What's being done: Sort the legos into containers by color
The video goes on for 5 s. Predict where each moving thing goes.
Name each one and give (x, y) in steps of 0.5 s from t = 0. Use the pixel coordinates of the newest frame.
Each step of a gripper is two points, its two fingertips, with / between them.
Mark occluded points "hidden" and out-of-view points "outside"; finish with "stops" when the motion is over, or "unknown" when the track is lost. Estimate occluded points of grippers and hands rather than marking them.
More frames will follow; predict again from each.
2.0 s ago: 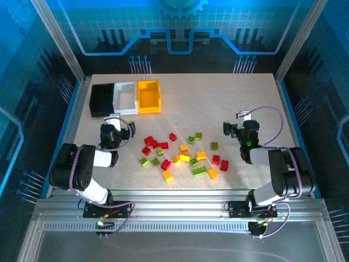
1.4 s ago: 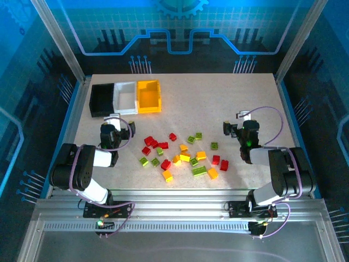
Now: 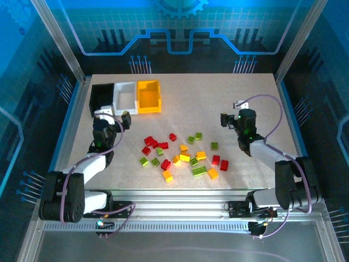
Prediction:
black bin: (102, 100) (102, 100) (102, 100) (102, 100) (106, 106) (124, 112) (147, 113) (157, 115) (158, 112) stops
white bin: (125, 98) (125, 98) (125, 98) (125, 98) (130, 103) (147, 108) (171, 111) (181, 115) stops
yellow bin: (149, 97) (149, 97) (149, 97) (149, 97) (153, 98) (171, 104) (194, 109) (205, 114) stops
robot's left gripper: (105, 114)/(125, 112) (95, 116)/(105, 101) (109, 120)/(117, 106) (117, 123)/(123, 108) (119, 122)/(126, 108) (125, 123)/(132, 109) (133, 125)/(142, 111) (137, 126)/(146, 113) stops
robot's right gripper: (226, 114)/(245, 112) (215, 104)/(233, 109) (164, 103)/(177, 104) (155, 100)/(164, 101) (162, 102)/(166, 103) (181, 109)/(184, 109) (210, 113)/(212, 113) (217, 122)/(218, 122) (216, 124)/(218, 124) (214, 119)/(215, 119) (214, 120)/(215, 120)

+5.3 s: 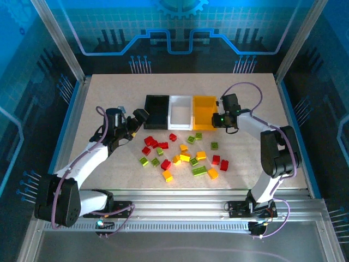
green lego brick: (214, 146) (214, 146) (214, 146) hidden hidden hidden (204, 120) (204, 120) (204, 120) (204, 120) hidden
robot's left gripper: (137, 128)/(147, 115) (142, 131)/(152, 119) (145, 140)/(156, 130) (144, 141)/(155, 132) (144, 142)/(155, 132) (142, 147)/(154, 136) (141, 147)/(153, 137) (141, 151)/(153, 142) stops
robot's right gripper: (214, 122)/(217, 122) (210, 120)/(221, 121) (209, 141)/(222, 143) (211, 145)/(219, 146) (206, 123)/(211, 123) (202, 110)/(210, 111) (204, 115)/(216, 117) (217, 155)/(231, 157) (213, 156)/(224, 157) (211, 156)/(220, 156) (210, 149)/(215, 149)

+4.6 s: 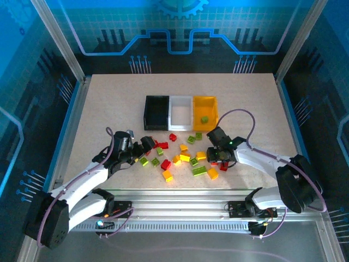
red lego brick: (215, 160) hidden hidden (181, 115) (179, 117) stops
yellow lego brick: (213, 174) (213, 174) (213, 174) (213, 174) (213, 174) (213, 174) (213, 174) (204, 165) (184, 144) (163, 122) (156, 112)
robot's left gripper: (141, 153)/(153, 143) (141, 153)/(153, 143) (140, 155)/(153, 145) (140, 157)/(152, 146) (140, 155)/(153, 144) (141, 155)/(154, 144) (141, 155)/(154, 145) (142, 155)/(154, 145) (141, 155)/(153, 145) (139, 157)/(152, 147) (143, 159)/(156, 151)
robot's right gripper: (211, 156)/(219, 156) (205, 139)/(210, 138) (180, 108)/(185, 107) (177, 109)/(187, 109) (196, 133)/(207, 133) (210, 168)/(222, 167) (207, 172)/(218, 171) (209, 169)/(215, 168) (165, 122)/(171, 121) (152, 111)/(159, 110) (159, 113)/(169, 112)

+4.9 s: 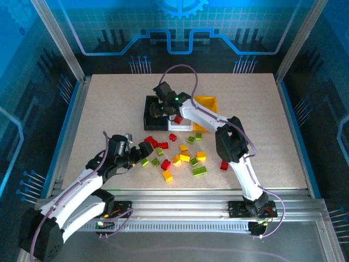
yellow lego brick: (167, 176) (167, 176) (169, 177) (170, 178) hidden hidden (161, 120) (161, 119) stops
robot's left gripper: (139, 158)/(152, 149) (157, 171)/(172, 172) (162, 173)/(175, 175) (167, 175)/(176, 177) (161, 156)/(169, 156) (151, 112)/(158, 109) (151, 111)/(162, 106) (154, 105)/(171, 97) (153, 145)/(169, 141) (149, 153)/(164, 148) (144, 154)/(159, 148)
robot's right gripper: (154, 111)/(163, 110) (179, 127)/(190, 126) (191, 133)/(202, 132) (194, 133)/(206, 133) (197, 135)/(209, 135) (199, 136)/(211, 136) (202, 137)/(214, 137) (204, 139)/(216, 140) (214, 150)/(228, 153) (218, 160)/(230, 163) (217, 155)/(223, 156)

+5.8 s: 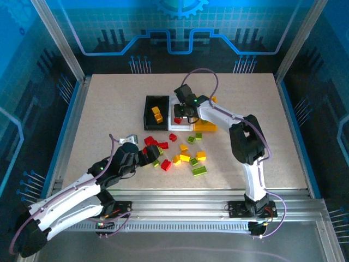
green lego brick: (160, 151) (160, 151) hidden hidden hidden hidden hidden hidden hidden (208, 118) (208, 118)
robot's left gripper: (141, 156)/(157, 149) (141, 156)/(157, 150) (147, 154)/(162, 153) (154, 151)/(165, 151) (157, 151)/(163, 151) (174, 138)/(179, 138) (203, 116)/(209, 116) (202, 115)/(214, 115) (178, 131)/(195, 130) (150, 151)/(168, 149) (145, 152)/(163, 149)
robot's right gripper: (178, 113)/(184, 112) (175, 107)/(187, 106) (185, 127)/(197, 126) (191, 134)/(203, 133) (193, 135)/(205, 134) (206, 135)/(219, 136) (215, 141)/(228, 143) (211, 145)/(224, 147) (198, 151)/(211, 151) (195, 152)/(206, 152) (202, 150)/(208, 150)

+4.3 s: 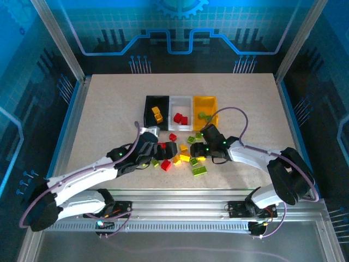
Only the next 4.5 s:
yellow lego brick: (201, 156) (203, 157) hidden (154, 114) (153, 117) (154, 121) (154, 121) (154, 121) hidden hidden
robot's left gripper: (157, 148)/(174, 147) (146, 152)/(164, 149) (137, 155)/(155, 151) (130, 159)/(148, 154) (130, 161)/(148, 156) (134, 162)/(149, 158) (138, 160)/(149, 156) (140, 161)/(145, 159) (167, 133)/(172, 132) (200, 108)/(206, 108)
robot's right gripper: (194, 151)/(206, 151) (200, 153)/(208, 153) (192, 135)/(198, 134) (155, 111)/(160, 111) (148, 107)/(158, 106) (157, 109)/(168, 108) (173, 126)/(184, 126) (179, 128)/(190, 127) (200, 131)/(211, 132) (211, 141)/(223, 143)

